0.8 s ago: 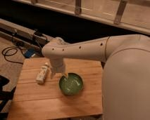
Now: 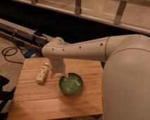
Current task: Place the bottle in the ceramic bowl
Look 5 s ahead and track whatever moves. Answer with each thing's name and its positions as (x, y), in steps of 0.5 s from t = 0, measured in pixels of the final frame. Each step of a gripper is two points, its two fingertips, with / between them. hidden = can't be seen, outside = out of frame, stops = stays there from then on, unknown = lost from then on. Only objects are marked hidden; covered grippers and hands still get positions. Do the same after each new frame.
robot's right gripper: (53, 78)/(67, 77) (53, 78)/(67, 77) (53, 78)/(67, 77) (51, 75)/(65, 73) (43, 71)/(57, 68) (46, 69)/(60, 67) (42, 68)/(56, 66) (35, 66)/(49, 64) (36, 68)/(49, 64) (38, 70)/(50, 68) (35, 73)/(47, 70)

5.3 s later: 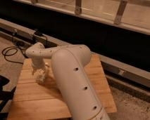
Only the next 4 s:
small white bottle: (42, 74) (41, 74) (41, 69) (42, 64) (52, 61) (62, 66) (65, 71) (65, 72) (64, 74)
robot's right gripper: (33, 75)/(46, 72) (34, 77)/(46, 74) (38, 75)/(43, 74) (41, 66)/(42, 66) (52, 63)/(53, 62) (64, 66)/(65, 66) (65, 74)/(66, 74) (62, 74)/(68, 74) (57, 74)/(73, 74)

